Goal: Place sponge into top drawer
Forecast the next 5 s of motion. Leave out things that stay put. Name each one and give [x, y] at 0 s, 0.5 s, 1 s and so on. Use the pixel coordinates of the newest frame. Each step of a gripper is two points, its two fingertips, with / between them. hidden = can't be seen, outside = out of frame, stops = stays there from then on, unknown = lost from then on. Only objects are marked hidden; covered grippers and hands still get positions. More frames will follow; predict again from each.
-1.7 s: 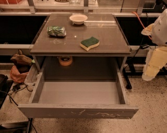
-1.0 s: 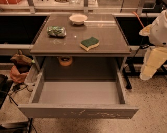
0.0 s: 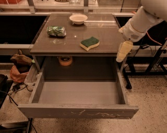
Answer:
green and yellow sponge: [90, 44] [90, 44] [90, 44] [90, 44] [90, 44] [90, 44] [89, 44] [89, 42] [88, 39] [88, 36] [87, 37]
robot gripper: [119, 61]/[119, 31] [111, 56]/[112, 30] [106, 54]/[107, 30] [102, 53]/[101, 28] [96, 51]/[93, 28] [91, 51]/[86, 31] [89, 50]/[85, 37] [88, 48]/[85, 38] [87, 44]/[85, 34] [87, 41]/[85, 31] [86, 42]/[84, 32]

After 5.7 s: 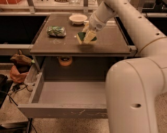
green and yellow sponge: [86, 38] [88, 34] [86, 40] [84, 43] [80, 55] [76, 71] [75, 77] [74, 82] [74, 84] stops
robot gripper: [85, 43]/[83, 33] [86, 40]/[84, 27] [83, 46]/[82, 33] [81, 49]/[80, 36] [79, 61]/[77, 48] [75, 77]/[73, 65] [74, 83]/[72, 71] [73, 87]/[72, 76] [71, 89]/[71, 78] stops

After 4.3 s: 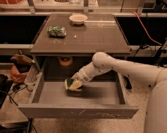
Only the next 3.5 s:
robot gripper: [70, 89]/[71, 79] [70, 89]/[71, 79] [70, 89]/[71, 79] [70, 89]/[71, 78] [71, 92]/[73, 75] [73, 94]/[76, 71] [79, 97]/[86, 69] [91, 101]/[102, 66]

